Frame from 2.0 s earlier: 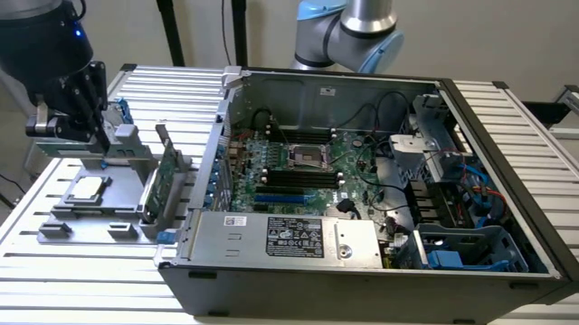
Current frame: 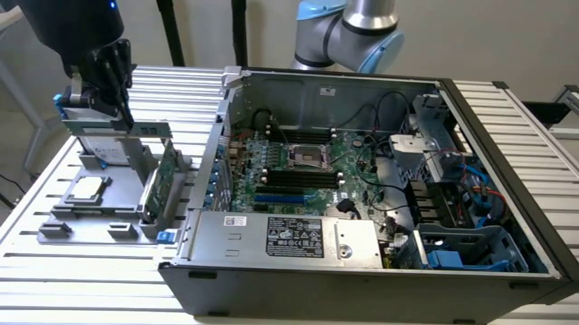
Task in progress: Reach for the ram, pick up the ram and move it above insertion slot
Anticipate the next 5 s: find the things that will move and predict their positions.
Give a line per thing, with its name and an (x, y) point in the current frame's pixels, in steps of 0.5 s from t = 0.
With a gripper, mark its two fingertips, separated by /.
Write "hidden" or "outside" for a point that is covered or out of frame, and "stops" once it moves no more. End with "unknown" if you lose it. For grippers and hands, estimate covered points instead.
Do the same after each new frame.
green RAM module: (119, 129) (126, 126) (133, 123) (141, 119) (151, 117) (166, 116) (183, 116) (199, 116) (216, 115) (232, 114) (247, 112)
gripper: (138, 127)/(138, 129) (146, 124)/(146, 125) (154, 120)/(154, 122) (162, 117)/(161, 119) (170, 114)/(170, 116) (187, 114)/(186, 115) (204, 114)/(204, 115) (221, 114)/(221, 115) (238, 113)/(238, 115) (254, 112)/(254, 114) (269, 111)/(269, 113)

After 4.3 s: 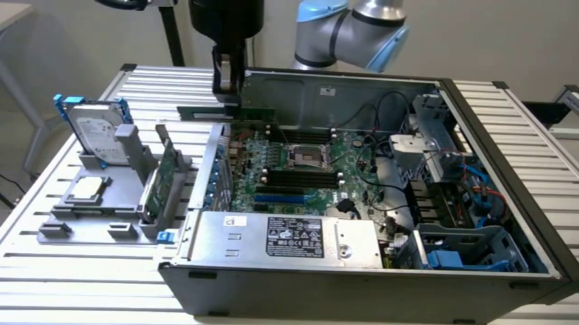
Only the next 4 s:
green RAM module: (226, 115) (242, 113) (256, 112) (268, 109) (278, 106) (285, 101) (292, 97) (299, 96) (307, 96)
gripper: (248, 113)/(248, 114) (263, 112)/(263, 113) (277, 111)/(277, 112) (288, 108)/(288, 110) (297, 105)/(297, 106) (303, 100)/(303, 101) (308, 95)/(309, 96) (318, 94)/(318, 95) (323, 95)/(324, 96)

